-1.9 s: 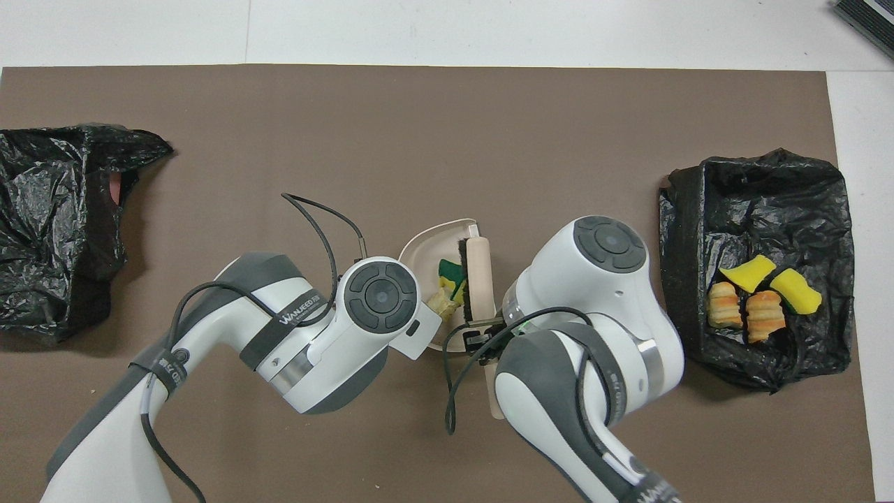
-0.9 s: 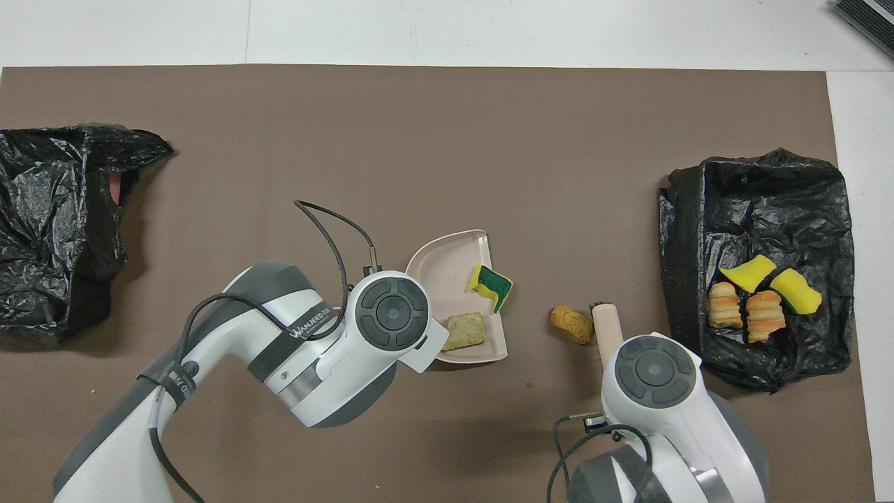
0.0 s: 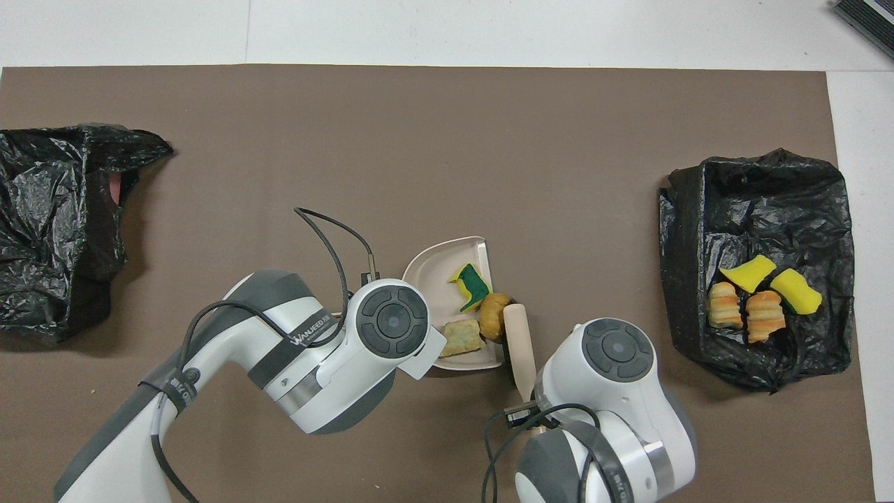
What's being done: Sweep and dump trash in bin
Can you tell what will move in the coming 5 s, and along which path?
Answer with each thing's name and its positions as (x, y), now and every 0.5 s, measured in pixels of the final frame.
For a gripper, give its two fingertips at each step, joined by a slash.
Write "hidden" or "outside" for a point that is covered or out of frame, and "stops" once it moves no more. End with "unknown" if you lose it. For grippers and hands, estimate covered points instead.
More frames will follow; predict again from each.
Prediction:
beige dustpan: (433, 306) (428, 309) (400, 298) (349, 271) (286, 245) (117, 208) (16, 204) hidden hidden hidden hidden
beige hand brush: (531, 387) (504, 377) (510, 382) (510, 399) (466, 419) (435, 428) (432, 426) (429, 421) stops
green and yellow sponge: (469, 286) (457, 274) (429, 258) (379, 235) (310, 207) (123, 168) hidden hidden hidden hidden hidden
pale bread piece: (460, 338) (442, 330) (407, 318) (354, 297) (290, 274) (115, 244) hidden hidden (13, 292) stops
golden brown nugget: (493, 316) (472, 304) (439, 289) (387, 265) (320, 238) (139, 199) (18, 191) (19, 222) (14, 225) stops
robot's left gripper: (372, 325)/(370, 307) (365, 319)/(365, 301) (336, 301)/(337, 284) (264, 270)/(265, 252) (123, 247)/(118, 229) outside outside outside outside outside outside
robot's right gripper: (543, 418)/(529, 421) (511, 422)/(497, 426) (538, 430)/(524, 435) (515, 447)/(498, 448) (450, 481)/(434, 482) (445, 466)/(430, 467) (443, 463)/(428, 464) (439, 457)/(424, 457) (454, 449)/(411, 451) (490, 371)/(435, 370) (610, 273)/(552, 275)

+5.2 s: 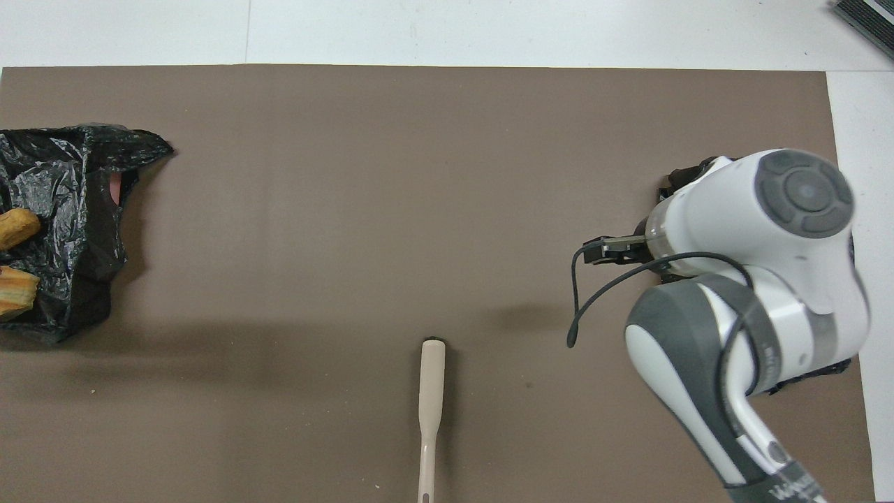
beige dustpan: hidden (3, 263) (129, 234) (322, 203) (402, 192) (427, 195) (434, 203) stops
robot's left gripper: outside outside (116, 277)/(101, 260) (303, 266)/(284, 258) (403, 242)/(384, 240) (436, 246)/(419, 245) (446, 251)/(415, 249) (431, 232)/(377, 227) (331, 231)/(268, 222) (193, 248)/(120, 234) (48, 251)/outside
robot's right gripper: (656, 255)/(596, 257) (786, 242)/(718, 245) (889, 246)/(808, 251) stops

